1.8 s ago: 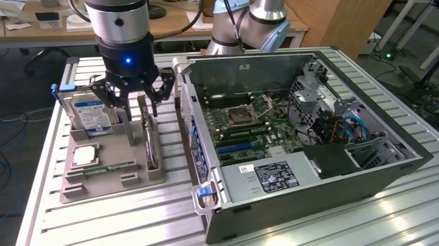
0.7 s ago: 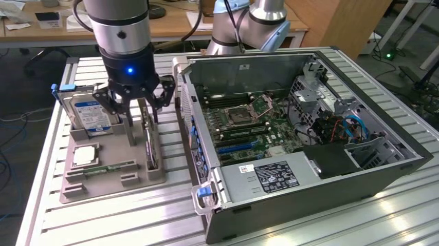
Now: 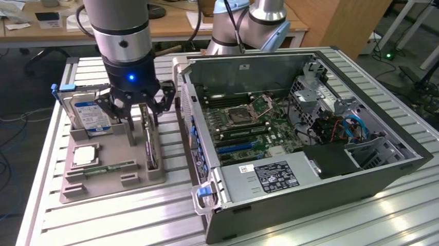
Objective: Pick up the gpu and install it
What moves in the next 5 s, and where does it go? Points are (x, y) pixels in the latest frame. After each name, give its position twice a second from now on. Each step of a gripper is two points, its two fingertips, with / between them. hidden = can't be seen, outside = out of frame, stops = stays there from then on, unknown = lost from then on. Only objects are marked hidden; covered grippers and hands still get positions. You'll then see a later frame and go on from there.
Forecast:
gripper: (155, 124)/(133, 127) (156, 127)/(134, 130) (156, 129)/(134, 132) (156, 129)/(135, 132) (156, 132)/(136, 135) (157, 134)/(136, 137) (157, 136)/(137, 139) (158, 139)/(138, 142) (158, 141)/(138, 144) stops

